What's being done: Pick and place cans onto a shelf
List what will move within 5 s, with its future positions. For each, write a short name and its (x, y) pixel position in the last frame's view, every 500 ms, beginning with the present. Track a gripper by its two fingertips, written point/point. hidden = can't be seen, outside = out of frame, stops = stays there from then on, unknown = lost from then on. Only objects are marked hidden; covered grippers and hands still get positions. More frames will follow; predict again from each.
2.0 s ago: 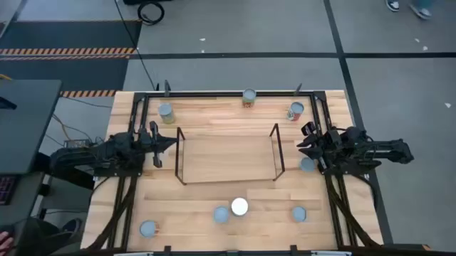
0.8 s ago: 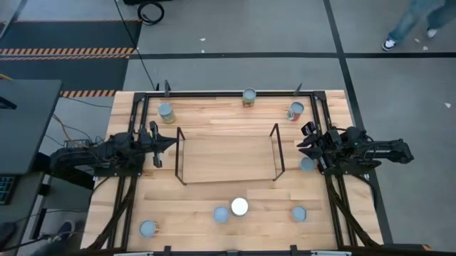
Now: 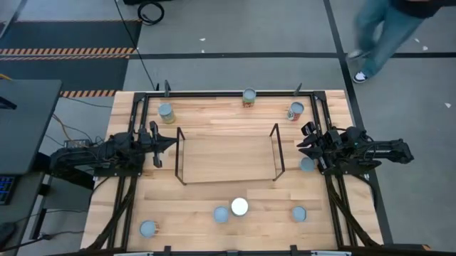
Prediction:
robot's left gripper: (178, 140)/(178, 140) (178, 140)/(178, 140) (178, 140)/(178, 140) (178, 143)/(178, 144) (178, 149)/(178, 150) stops
robot's right gripper: (298, 148)/(297, 144) (298, 148)/(297, 144) (298, 148)/(297, 144) (298, 148)/(297, 144) (298, 148)/(297, 144) (298, 148)/(297, 144) (298, 148)/(297, 144) (298, 148)/(297, 144) (303, 140)/(302, 136) (297, 129)/(296, 124) (284, 94)/(293, 87)

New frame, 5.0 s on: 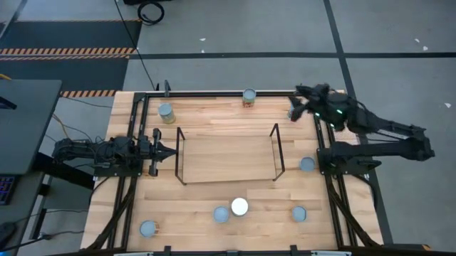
can with green and orange label: (249, 98) (249, 98) (249, 98) (249, 98) (242, 100) (232, 152) (228, 173) (227, 173) (227, 170) stops
robot's right gripper: (284, 94)/(293, 87) (249, 89)/(261, 79) (242, 93)/(255, 85) (242, 95)/(254, 88) (238, 100)/(247, 94) (227, 159)/(222, 145) (228, 186)/(220, 172) (231, 185)/(220, 175) (229, 180)/(218, 168) (228, 176)/(218, 163) (230, 175)/(219, 159)

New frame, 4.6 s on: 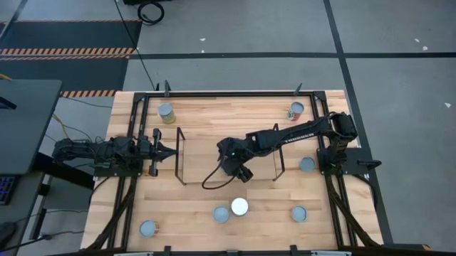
can with red and green label: (295, 112) (295, 112) (295, 112) (295, 112) (295, 112) (295, 112) (291, 107) (266, 107) (234, 126) (229, 143) (228, 144)
robot's right gripper: (228, 175)/(218, 161) (231, 175)/(221, 158) (263, 122)/(271, 103) (290, 95)/(307, 94) (289, 100)/(305, 101) (289, 103)/(304, 105) (289, 107)/(300, 108) (259, 89)/(271, 84) (223, 144)/(226, 130) (223, 148)/(225, 134) (218, 147)/(221, 132)

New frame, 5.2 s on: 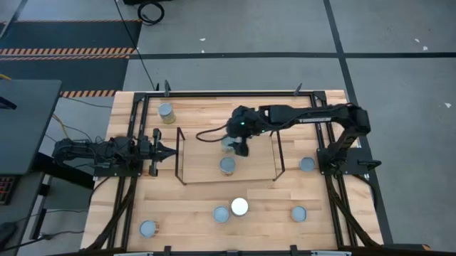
robot's right gripper: (229, 145)/(230, 129) (237, 147)/(237, 132) (232, 152)/(231, 138) (229, 149)/(229, 137) (240, 172)/(240, 160) (234, 170)/(234, 158) (236, 172)/(235, 160) (231, 171)/(231, 159) (234, 150)/(235, 138) (228, 146)/(230, 134) (224, 163)/(223, 150)

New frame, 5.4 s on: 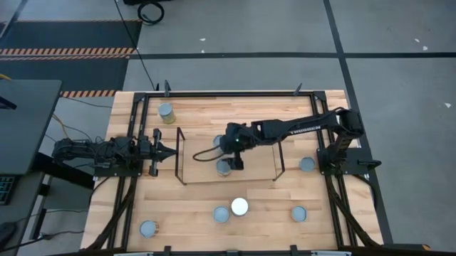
can with shiny silver lid: (239, 207) (239, 207) (239, 207) (239, 207) (239, 207) (239, 207) hidden (239, 207) (240, 207) (246, 183) (253, 145)
robot's right gripper: (222, 160)/(221, 142) (223, 159)/(220, 142) (221, 158)/(222, 142) (221, 159)/(222, 143) (220, 159)/(220, 142) (234, 187)/(231, 166) (242, 229)/(233, 209) (241, 219)/(233, 200) (243, 217)/(235, 200) (248, 201)/(242, 183) (249, 151)/(251, 136)

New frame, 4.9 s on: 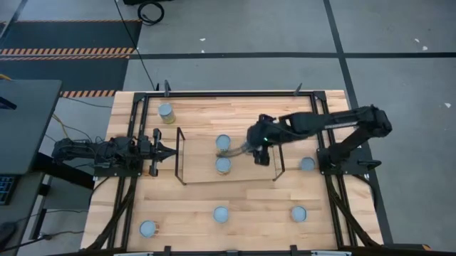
can with shiny silver lid: (254, 144) (249, 146) (249, 146) (249, 146) (249, 146) (245, 145) (244, 146) stops
robot's right gripper: (249, 152)/(251, 136) (246, 149)/(249, 135) (245, 151)/(248, 135) (242, 149)/(244, 132) (261, 145)/(262, 130) (254, 146)/(254, 137) (254, 149)/(254, 140) (252, 140)/(252, 132) (251, 137)/(251, 127) (225, 133)/(224, 123) (221, 147)/(218, 137)

